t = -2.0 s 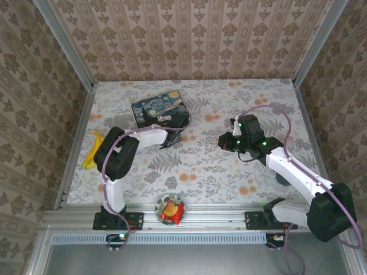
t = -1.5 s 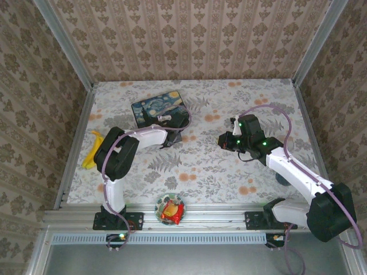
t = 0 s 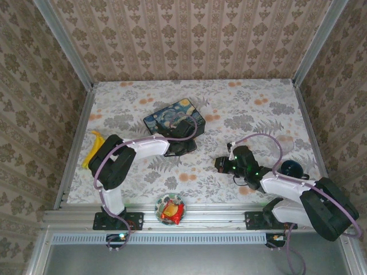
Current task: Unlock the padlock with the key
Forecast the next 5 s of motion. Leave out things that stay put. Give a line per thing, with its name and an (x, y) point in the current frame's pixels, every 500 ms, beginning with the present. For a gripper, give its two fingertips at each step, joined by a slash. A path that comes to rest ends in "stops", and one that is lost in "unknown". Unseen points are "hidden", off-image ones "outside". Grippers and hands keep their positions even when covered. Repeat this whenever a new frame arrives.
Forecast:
small metal key: hidden (214, 154) (206, 156) (202, 157) (200, 156) (200, 153) (200, 151) (201, 149) stops
robot's left gripper: (189, 148)/(193, 147) (190, 148)/(194, 146) (191, 147)/(195, 144) (193, 145)/(196, 143) (194, 144)/(197, 142) (195, 143)/(198, 141) stops
robot's right gripper: (215, 161)/(215, 161) (215, 156)/(215, 156) (208, 158)/(208, 158) (202, 161)/(203, 161) (200, 158)/(201, 158) (201, 155)/(202, 155) (201, 154)/(202, 154) (203, 151)/(203, 151) stops

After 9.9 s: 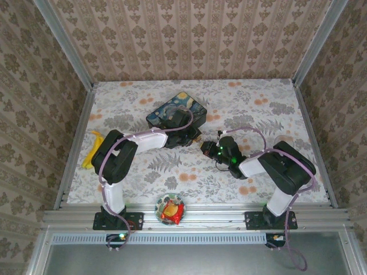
Starry Night tin box: (177, 116) (176, 116) (175, 115) (174, 115) (175, 115) (178, 115) (182, 117) stops
robot's left gripper: (197, 139)/(200, 136) (197, 138)/(200, 135) (197, 137)/(200, 134) (196, 136)/(199, 133) (197, 136)/(200, 133) (199, 137)/(202, 134) (203, 142)/(206, 138) (203, 142)/(206, 139) (203, 142)/(206, 139) (203, 142)/(206, 139) (203, 144)/(209, 137)
robot's right gripper: (202, 145)/(202, 145) (202, 144)/(202, 144) (201, 143)/(201, 143) (199, 141)/(199, 142) (199, 139)/(200, 139) (199, 138)/(201, 140) (205, 139)/(210, 142) (205, 141)/(208, 143) (205, 144)/(208, 146) (206, 145)/(209, 146) (205, 145)/(205, 145)

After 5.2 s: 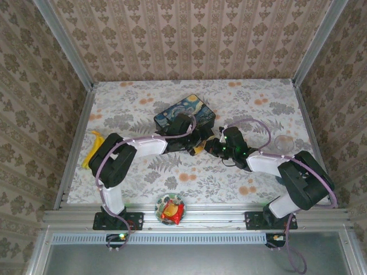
robot's left gripper: (203, 148)/(213, 137) (194, 149)/(205, 140) (198, 143)/(204, 138) (200, 141)/(203, 138) (200, 140)/(203, 138) (198, 142)/(198, 142) (190, 146)/(199, 141) (191, 145)/(202, 142) (196, 140)/(205, 138) (198, 140)/(206, 138) (200, 139)/(204, 138)
robot's right gripper: (205, 146)/(205, 146) (204, 145)/(205, 145) (204, 144)/(204, 144) (203, 143)/(203, 143) (203, 142)/(204, 144) (203, 141)/(206, 143) (206, 142)/(209, 143) (217, 142)/(225, 145) (218, 141)/(230, 145) stops

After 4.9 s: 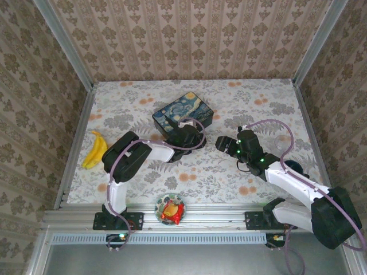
small brass padlock: hidden hidden (197, 147) (195, 146) (195, 146) (194, 146) (193, 146) (192, 145) (190, 143) (191, 142) (193, 142)
small metal key: hidden hidden (200, 151) (198, 150) (198, 150) (197, 150) (197, 150) (195, 149) (193, 147) (194, 146) (197, 146)
robot's left gripper: (199, 140)/(204, 138) (201, 139)/(203, 139) (198, 144)/(199, 143) (197, 145)/(199, 144) (197, 145)/(199, 144) (197, 144)/(198, 143) (197, 144)/(198, 143) (197, 144)/(198, 143) (195, 142)/(196, 141) (195, 141)/(196, 140) (197, 140)/(198, 139)
robot's right gripper: (219, 141)/(233, 146) (219, 141)/(232, 146) (213, 150)/(225, 150) (201, 158)/(211, 154) (202, 159)/(212, 155) (202, 159)/(210, 154) (202, 156)/(208, 152) (198, 152)/(203, 148) (196, 148)/(199, 146) stops

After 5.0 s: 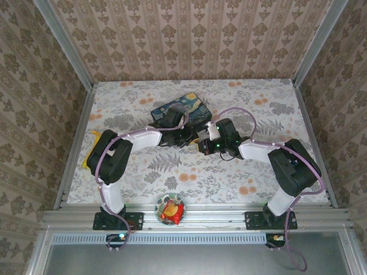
small brass padlock: (193, 142) (194, 142) (197, 138) (201, 133) (202, 132) (200, 133) hidden hidden hidden hidden hidden
small metal key: (197, 146) (198, 146) (200, 142) (204, 137) (205, 136) (200, 139) hidden hidden hidden hidden hidden
robot's left gripper: (197, 140)/(198, 139) (198, 140)/(200, 139) (194, 146)/(203, 138) (184, 145)/(194, 135) (181, 140)/(189, 131) (179, 139)/(188, 129) (166, 140)/(181, 129) (156, 121)/(175, 117) stops
robot's right gripper: (198, 147)/(199, 147) (200, 147)/(200, 147) (203, 143)/(203, 143) (203, 140)/(203, 140) (204, 137)/(205, 138) (206, 137)/(208, 140) (208, 134)/(213, 135) (196, 139)/(206, 138) (195, 136)/(205, 134) (196, 137)/(204, 134) (198, 136)/(202, 134)

